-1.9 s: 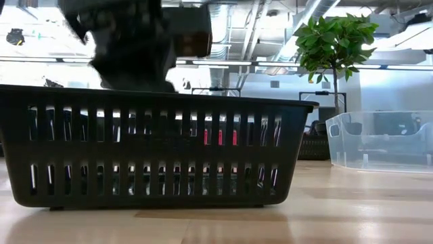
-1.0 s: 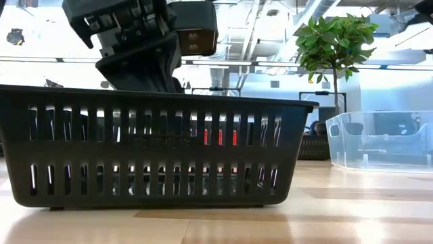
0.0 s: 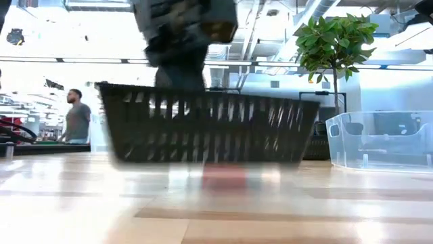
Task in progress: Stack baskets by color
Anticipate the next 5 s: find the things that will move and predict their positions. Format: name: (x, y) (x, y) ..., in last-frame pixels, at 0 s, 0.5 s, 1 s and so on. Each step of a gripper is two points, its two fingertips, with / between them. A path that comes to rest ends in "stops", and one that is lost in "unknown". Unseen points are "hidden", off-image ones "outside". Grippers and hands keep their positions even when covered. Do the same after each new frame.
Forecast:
black slotted basket: (208, 125) (283, 52) (281, 57) (299, 90) (307, 108) (309, 117) (309, 123) (306, 131) stops
robot's left gripper: (208, 121)/(208, 121) (263, 68)/(263, 68) (255, 70)/(255, 70) (277, 102)/(277, 102) (286, 125)/(286, 125) (284, 125)/(284, 125) (285, 125)/(287, 123) (284, 127)/(290, 122) (285, 120)/(295, 110) (274, 108)/(286, 100) (239, 46)/(250, 41)
robot's right gripper: outside outside (429, 40)/(427, 41) (412, 47)/(410, 48) (419, 50)/(416, 51) (419, 50)/(416, 51) (419, 50)/(416, 51) (420, 50)/(417, 51) (424, 51)/(422, 52) (424, 51)/(422, 52) (366, 67)/(365, 68)

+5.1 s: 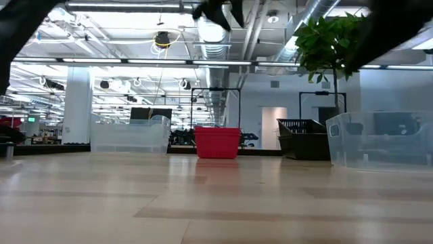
black slotted basket: (304, 133) (304, 133) (304, 132) (302, 133) (300, 134) (300, 134) (300, 134) (300, 134) (299, 133) (295, 132) (295, 127)
stack of black baskets: (306, 147) (306, 147) (305, 147) (304, 147) (302, 147) (302, 147) (302, 147) (302, 147) (301, 147) (296, 145) (296, 147)
robot's left gripper: (231, 32)/(243, 28) (171, 14)/(179, 14) (171, 22)/(165, 8) (168, 20)/(159, 4) (167, 19)/(158, 4) (167, 20)/(157, 4) (166, 21)/(156, 5) (165, 22)/(155, 6) stops
robot's right gripper: (344, 72)/(343, 72) (293, 83)/(293, 83) (285, 113)/(285, 113) (276, 127)/(276, 127) (285, 113)/(285, 113) (279, 115)/(282, 114) (271, 115)/(281, 114) (271, 123)/(281, 123) (273, 136)/(278, 135) (273, 125)/(274, 125) (269, 115)/(269, 115)

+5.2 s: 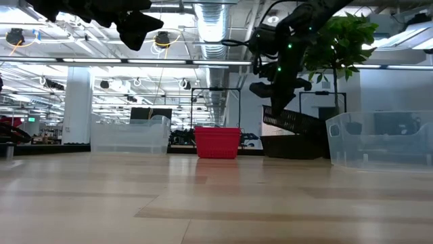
black slotted basket: (295, 123) (295, 134) (295, 142) (294, 144) (294, 144) (295, 144) stops
robot's left gripper: (162, 24)/(151, 7) (162, 23)/(151, 7) (161, 26)/(149, 11) (158, 31)/(145, 15) (156, 31)/(142, 16) (156, 31)/(142, 16) (154, 30)/(139, 13) (147, 23)/(129, 4) (144, 22)/outside (150, 29)/(135, 9) (167, 48)/(159, 34)
robot's right gripper: (273, 114)/(274, 114) (278, 131)/(278, 131) (269, 130)/(274, 128) (262, 122)/(272, 120) (271, 138)/(279, 135) (272, 137)/(273, 137) (273, 136)/(273, 136) (276, 137)/(278, 137) (272, 136)/(279, 136) (264, 111)/(277, 112) (319, 69)/(321, 70)

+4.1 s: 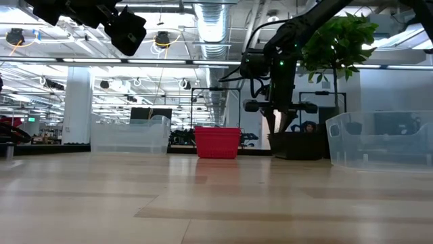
clear plastic bin: (392, 141) (392, 141) (392, 141) (392, 141) (393, 141) (349, 114) (260, 127) (237, 138) (237, 138) (233, 138) (209, 135)
robot's left gripper: (144, 22)/outside (154, 34)/(141, 14) (173, 54)/(165, 40) (200, 46)/(192, 31) (201, 47)/(193, 31) (200, 48)/(192, 31) (191, 50)/(182, 38) (180, 69)/(171, 61) (196, 68)/(185, 59) (226, 113)/(217, 115) (209, 130)/(203, 132)
robot's right gripper: (272, 136)/(280, 136) (268, 100)/(280, 101) (337, 60)/(336, 64) (401, 99)/(390, 99) (413, 135)/(401, 132) (325, 91)/(325, 92) (230, 105)/(230, 105) (203, 113)/(204, 116) (246, 50)/(243, 63) (294, 60)/(293, 71) (287, 63)/(287, 73)

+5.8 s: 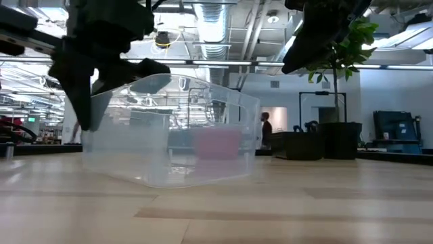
clear plastic bin: (170, 131) (170, 131) (170, 131) (170, 131) (170, 131) (133, 128) (58, 122) (47, 123) (58, 136) stops
robot's left gripper: (93, 130)/(90, 130) (132, 63)/(107, 48) (115, 79)/(119, 62) (107, 114)/(117, 105) (122, 136)/(130, 127) (123, 146)/(125, 142) (111, 117)/(111, 117) (115, 119)/(115, 119) (136, 116)/(116, 116) (112, 77)/(99, 68) (43, 114)/(39, 110)
robot's right gripper: (285, 64)/(284, 72) (284, 60)/(282, 69) (286, 56)/(281, 64) (290, 66)/(284, 74) (285, 64)/(280, 73) (285, 64)/(280, 73) (285, 64)/(280, 73) (285, 63)/(280, 72) (284, 63)/(280, 72) (285, 69)/(280, 77) (281, 70)/(276, 77)

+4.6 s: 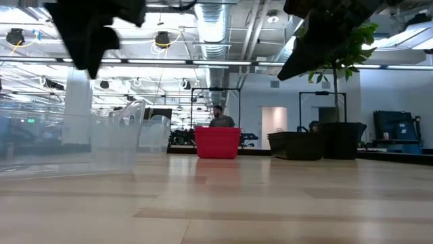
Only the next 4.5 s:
clear plastic bin: (60, 139) (60, 139) (61, 128) (73, 72) (99, 37) (117, 66) (133, 89) (133, 93) (134, 94) (131, 106)
robot's left gripper: (97, 78)/(84, 70) (34, 126)/(27, 120) (43, 137)/(41, 134) (86, 81)/(86, 81) (138, 36)/(138, 36) (138, 63)/(138, 63) (147, 86)/(147, 86) (147, 93)/(147, 93) (147, 94)/(147, 94) (144, 103)/(144, 103)
robot's right gripper: (285, 71)/(280, 79) (281, 71)/(276, 78) (277, 73)/(273, 80) (277, 73)/(273, 80) (277, 73)/(273, 80) (275, 75)/(272, 82) (287, 83)/(283, 87) (293, 88)/(288, 89) (297, 81)/(292, 83) (292, 67)/(288, 68)

